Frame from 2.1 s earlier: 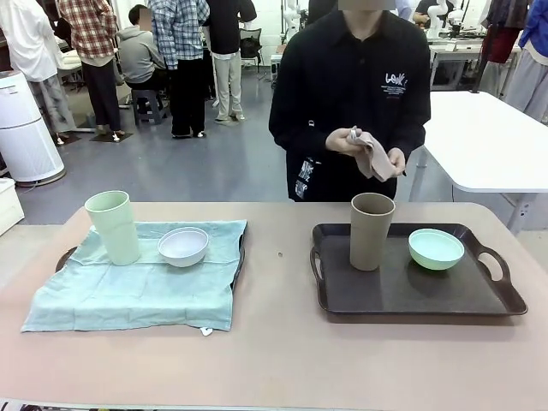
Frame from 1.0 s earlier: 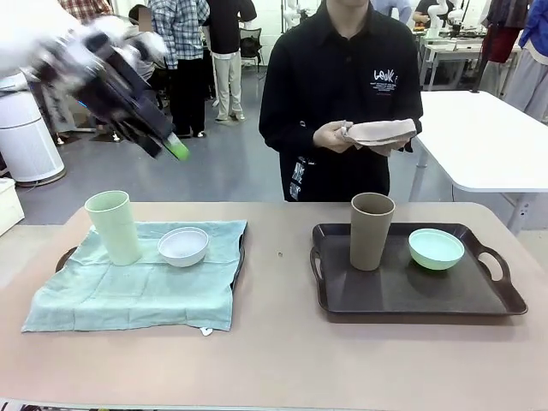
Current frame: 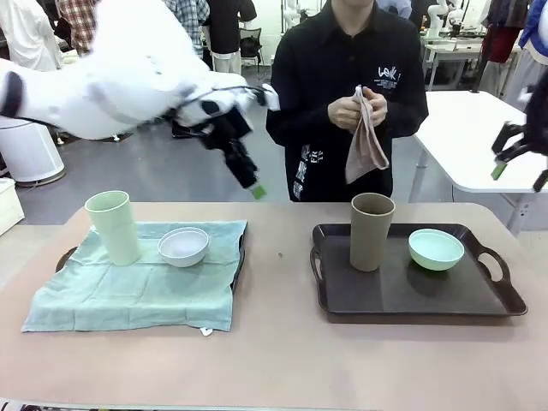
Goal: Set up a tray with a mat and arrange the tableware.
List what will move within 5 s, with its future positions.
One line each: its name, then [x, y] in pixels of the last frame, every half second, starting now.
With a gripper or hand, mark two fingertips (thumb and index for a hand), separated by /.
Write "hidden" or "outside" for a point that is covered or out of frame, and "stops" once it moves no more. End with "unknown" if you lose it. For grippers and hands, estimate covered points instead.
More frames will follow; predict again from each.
beige cloth mat: [365, 142] [359, 137] [360, 133] [364, 138] [362, 149] [366, 148] [360, 156] [353, 164] [357, 170] [362, 179] [362, 178]
hand on the left: [355, 99]/[361, 107] [357, 98]/[361, 106] [355, 100]/[358, 110] [354, 104]/[358, 115] [359, 100]/[367, 104] [363, 88]/[374, 87] [361, 99]/[370, 101] [360, 110]/[366, 114] [352, 116]/[357, 123] [340, 123]/[342, 133] [307, 122]/[313, 133]
hand on the right: [364, 89]/[366, 103] [367, 93]/[364, 105] [372, 94]/[367, 103] [377, 94]/[371, 101] [377, 95]/[369, 104] [378, 95]/[372, 104] [375, 102]/[370, 112] [372, 110]/[367, 119] [377, 115]/[372, 125] [389, 123]/[383, 133] [421, 123]/[414, 136]
robot's left gripper: [250, 192]/[241, 171] [280, 199]/[279, 178] [299, 207]/[301, 186] [312, 222]/[315, 200] [316, 235]/[317, 217] [321, 236]/[321, 219] [321, 236]/[321, 219] [326, 242]/[326, 224] [345, 252]/[347, 231] [357, 248]/[358, 228] [364, 253]/[365, 232]
robot's right gripper: [546, 190]/[507, 177] [520, 195]/[482, 185] [503, 202]/[466, 194] [491, 206]/[455, 199] [477, 227]/[444, 222] [482, 228]/[449, 226] [482, 227]/[449, 225] [491, 236]/[457, 237] [475, 243]/[442, 244] [470, 246]/[438, 248] [454, 253]/[446, 253]

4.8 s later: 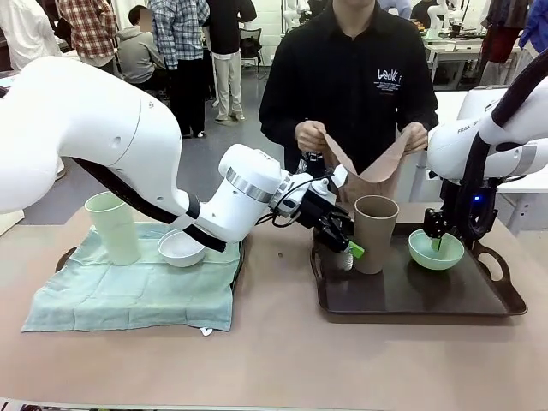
tall brown cup: [374, 235] [374, 235] [375, 232] [381, 211] [395, 161] [399, 145] [397, 151] stops
mint green bowl: [436, 248] [436, 248] [427, 245] [441, 229] [477, 190] [490, 177] stops
beige cloth mat: [365, 187] [358, 164] [356, 140] [365, 165] [378, 184] [397, 220] [416, 263] [418, 291] [419, 285] stops
hand on the left: [323, 126]/[326, 136] [283, 117]/[293, 129] [281, 80]/[289, 89] [289, 119]/[297, 128] [302, 161]/[308, 171] [314, 218]/[317, 229] [322, 275]/[319, 287] [313, 282]/[296, 301] [313, 248]/[302, 260] [313, 214]/[307, 219] [296, 190]/[296, 196]
hand on the right: [407, 129]/[404, 141] [444, 113]/[430, 128] [448, 76]/[436, 90] [451, 118]/[441, 131] [460, 163]/[452, 173] [493, 215]/[494, 225] [532, 264]/[544, 275] [531, 276]/[546, 289] [492, 245]/[505, 252] [453, 215]/[464, 215] [414, 187]/[411, 194]
robot's left gripper: [362, 254]/[363, 233] [370, 254]/[370, 233] [381, 254]/[381, 246] [379, 250]/[379, 232] [395, 194]/[393, 172] [399, 185]/[397, 161] stops
robot's right gripper: [468, 248]/[436, 250] [458, 253]/[441, 254] [448, 249]/[446, 249] [449, 246]/[447, 246] [492, 194]/[489, 194] [518, 179]/[515, 179] [515, 183]/[512, 183] stops

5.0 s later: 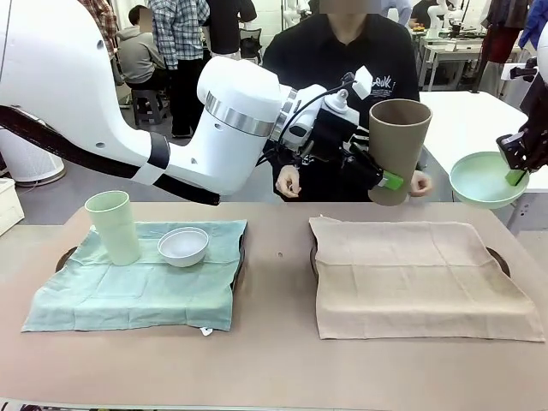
tall brown cup: [397, 151] [393, 164] [379, 217] [379, 217] [378, 219] [374, 233] stops
mint green bowl: [489, 180] [485, 192] [462, 237] [460, 240] [449, 244] [442, 250] [444, 256] [450, 255] stops
hand on the left: [296, 190]/[296, 196] [315, 199]/[307, 203] outside outside outside outside outside outside outside [283, 201]/[277, 207] [283, 201]/[277, 207]
hand on the right: [414, 187]/[411, 194] outside [409, 195]/[411, 202] outside outside [374, 190]/[378, 196] [369, 193]/[374, 200] stops
robot's left gripper: [400, 185]/[398, 161] [398, 190]/[396, 166] [380, 249]/[379, 227] [381, 244]/[380, 222] [384, 247]/[383, 223] [380, 258]/[379, 235] [378, 261]/[376, 238] [369, 256]/[362, 233] [338, 238]/[326, 221] [239, 211]/[216, 194] [239, 211]/[214, 194]
robot's right gripper: [515, 182]/[512, 182] [513, 188]/[510, 188] [484, 244]/[481, 244] [483, 244]/[480, 244] [468, 249]/[466, 249] [462, 254]/[460, 254] [481, 254]/[446, 255] [506, 236]/[484, 240] [544, 215]/[517, 220] outside/[537, 198] outside/[536, 199]

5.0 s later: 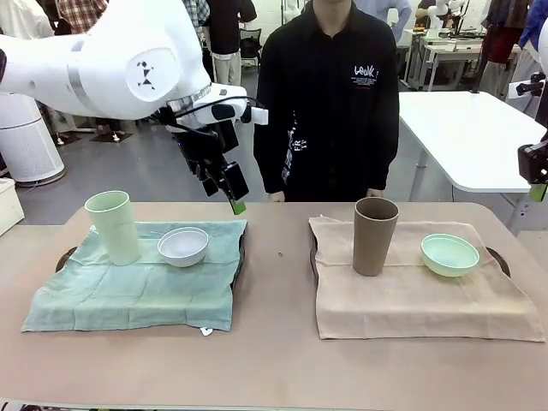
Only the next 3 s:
robot's left gripper: [239, 211]/[214, 194] [241, 210]/[216, 194] [229, 176]/[201, 176] [84, 155]/[61, 176] [49, 123]/[41, 160] outside outside
robot's right gripper: outside/[536, 199] outside/[536, 199] outside outside outside outside outside

